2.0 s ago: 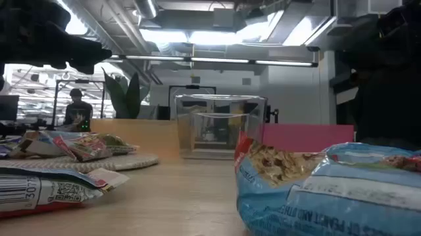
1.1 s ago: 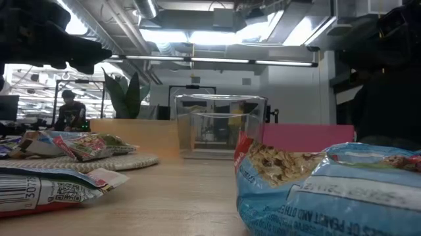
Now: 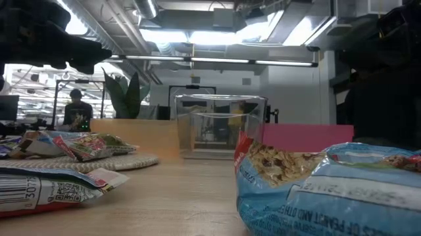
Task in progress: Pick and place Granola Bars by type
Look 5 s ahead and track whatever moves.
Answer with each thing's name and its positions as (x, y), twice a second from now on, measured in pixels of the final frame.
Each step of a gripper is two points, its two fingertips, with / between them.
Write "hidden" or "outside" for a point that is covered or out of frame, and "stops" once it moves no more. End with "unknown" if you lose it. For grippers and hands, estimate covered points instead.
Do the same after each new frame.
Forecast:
robot's right gripper: (350, 53)/(339, 60) (350, 53)/(339, 60) (350, 53)/(339, 60) (350, 53)/(339, 60) (350, 53)/(339, 60) (350, 53)/(339, 60) (350, 53)/(339, 60) (350, 54)/(339, 59) (350, 54)/(339, 59) (350, 42)/(339, 47) (350, 40)/(339, 47)

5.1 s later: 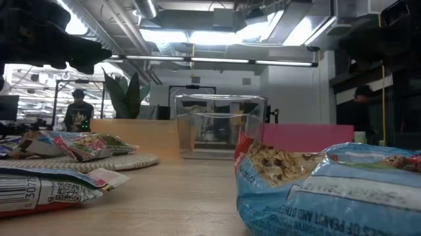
blue and purple granola bar: hidden hidden hidden hidden hidden hidden hidden hidden hidden (374, 74) (351, 67)
robot's right gripper: (351, 39)/(340, 46) (368, 8)/(353, 20) (352, 17)/(345, 30) (367, 51)/(366, 61) (420, 96)/outside outside outside outside outside (379, 105)/(378, 108) (338, 51)/(336, 55)

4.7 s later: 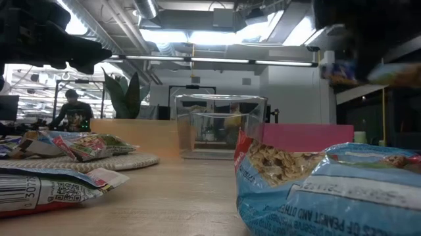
blue and purple granola bar: (374, 74) (336, 62) (298, 50) (261, 39) (236, 73) (223, 107) (218, 119) (216, 125) (219, 137) (222, 145) (222, 146)
clear plastic bin: (220, 126) (220, 126) (220, 126) (220, 126) (220, 126) (220, 126) (217, 118) (214, 110) (214, 121) (214, 127) (214, 127)
robot's right gripper: (357, 80)/(356, 83) (319, 40)/(317, 44) (282, 27)/(282, 31) (250, 43)/(250, 46) (227, 77)/(227, 79) (210, 112)/(211, 114) (210, 139)/(211, 140) (211, 142)/(212, 143) (223, 141)/(226, 143) (219, 116)/(221, 119) (231, 80)/(232, 86)

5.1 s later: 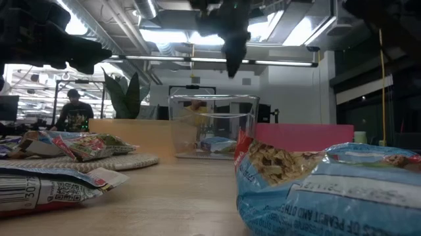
light blue and red granola bar: (374, 157) (374, 157) (374, 157) (374, 157) (374, 157) (374, 157) (374, 157) (374, 157) (374, 157) (371, 153) (369, 99)
robot's right gripper: (232, 67)/(233, 74) (263, 13)/(264, 23) (308, 37)/(307, 45) (320, 103)/(323, 106) (319, 108)/(325, 111) (326, 113)/(336, 117) (340, 155)/(352, 148) (344, 175)/(349, 166) (350, 176)/(351, 171) (358, 171)/(359, 168) (357, 110)/(358, 113)

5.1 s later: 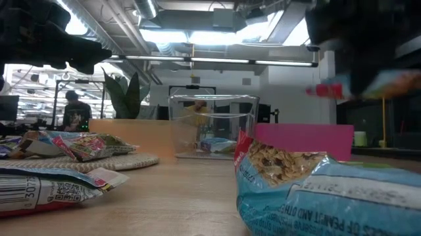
light blue and red granola bar: (368, 86) (353, 35) (307, 5) (289, 45) (282, 80) (289, 119) hidden hidden hidden hidden hidden
robot's right gripper: (354, 95)/(355, 98) (335, 42)/(336, 47) (296, 15)/(298, 19) (284, 55)/(286, 57) (278, 89)/(280, 89) (288, 128)/(290, 128) (296, 147)/(298, 148) (291, 146)/(295, 147) (291, 144)/(297, 145) (274, 112)/(280, 115) (270, 63)/(273, 72)

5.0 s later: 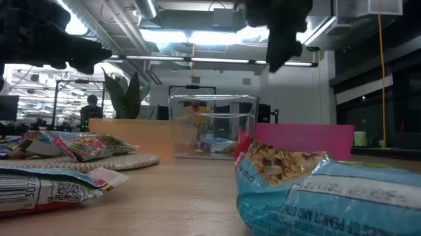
light blue chocolate chip granola bar: (330, 193) (330, 193) (330, 193) (330, 193) (330, 193) (330, 193) (330, 193) (330, 193) (328, 153) (327, 114) (326, 90)
robot's right gripper: (270, 63)/(273, 72) outside outside outside outside/(289, 12) outside/(351, 96) outside outside outside outside (306, 27)/(307, 30)

